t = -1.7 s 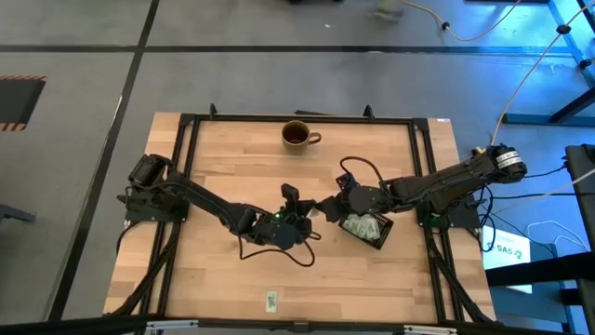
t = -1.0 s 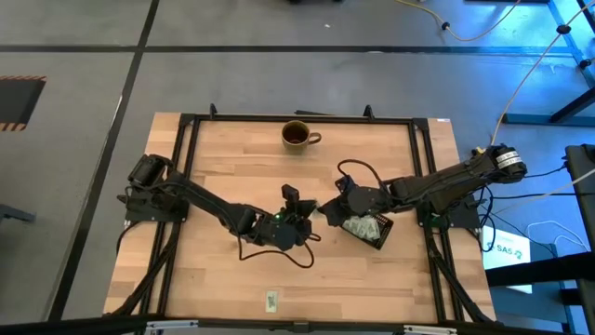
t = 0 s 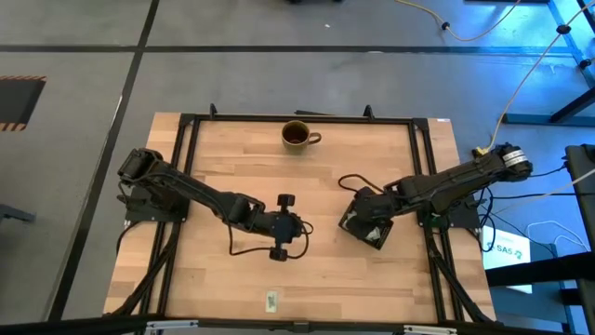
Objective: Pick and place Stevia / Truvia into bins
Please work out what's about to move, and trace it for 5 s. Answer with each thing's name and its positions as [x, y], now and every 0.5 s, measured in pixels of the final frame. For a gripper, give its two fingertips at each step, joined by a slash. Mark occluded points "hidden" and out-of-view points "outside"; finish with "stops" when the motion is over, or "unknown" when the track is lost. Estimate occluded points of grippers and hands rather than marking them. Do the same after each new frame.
robot's left gripper: [303, 227]/[302, 231] [302, 230]/[302, 234] [302, 231]/[301, 235] [295, 251]/[294, 255] [274, 288]/[273, 293] [272, 290]/[271, 295] [269, 291]/[269, 294] [270, 293]/[270, 293] [274, 292]/[274, 292] [278, 293]/[278, 293] [286, 282]/[286, 282]
robot's right gripper: [360, 228]/[360, 228] [365, 228]/[365, 228] [367, 227]/[370, 225] [374, 223]/[377, 220] [367, 224]/[370, 221] [363, 223]/[366, 220] [363, 222]/[365, 219] [363, 222]/[365, 218] [362, 222]/[365, 218] [360, 222]/[362, 219] [347, 229]/[349, 225]

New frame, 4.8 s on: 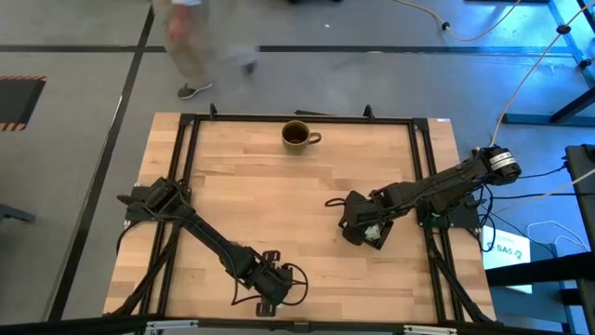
robot's left gripper: [280, 290]/[280, 290] [298, 263]/[298, 263] [294, 261]/[294, 264] [292, 266]/[292, 269] [290, 267]/[290, 267] [291, 263]/[291, 263] [292, 265]/[292, 268] [287, 263]/[287, 264] [297, 249]/[297, 249] [313, 234]/[313, 234] [314, 233]/[314, 233]
robot's right gripper: [352, 225]/[355, 221] [330, 237]/[332, 232] [328, 240]/[332, 229] [331, 240]/[335, 228] [332, 239]/[336, 228] [332, 239]/[336, 228] [331, 239]/[336, 228] [331, 239]/[336, 228] [324, 239]/[329, 230] [316, 233]/[322, 226] [317, 230]/[320, 227]

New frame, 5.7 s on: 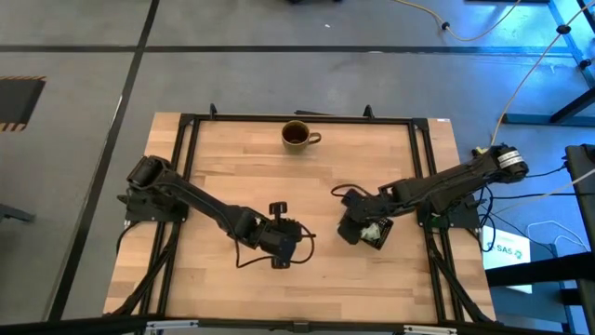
robot's left gripper: [296, 231]/[296, 237] [296, 226]/[296, 232] [296, 230]/[296, 235] [292, 219]/[293, 224] [271, 194]/[271, 197] [243, 178]/[244, 181] [233, 166]/[234, 169] [231, 163]/[232, 166] stops
robot's right gripper: [339, 228]/[339, 228] [363, 220]/[363, 220] [365, 225]/[366, 224] [368, 215]/[372, 211] [370, 202]/[374, 197] [383, 187]/[384, 182] [387, 186]/[387, 181] [378, 190]/[378, 184] [376, 185]/[376, 180] [377, 170]/[379, 164] [377, 169]/[380, 163]

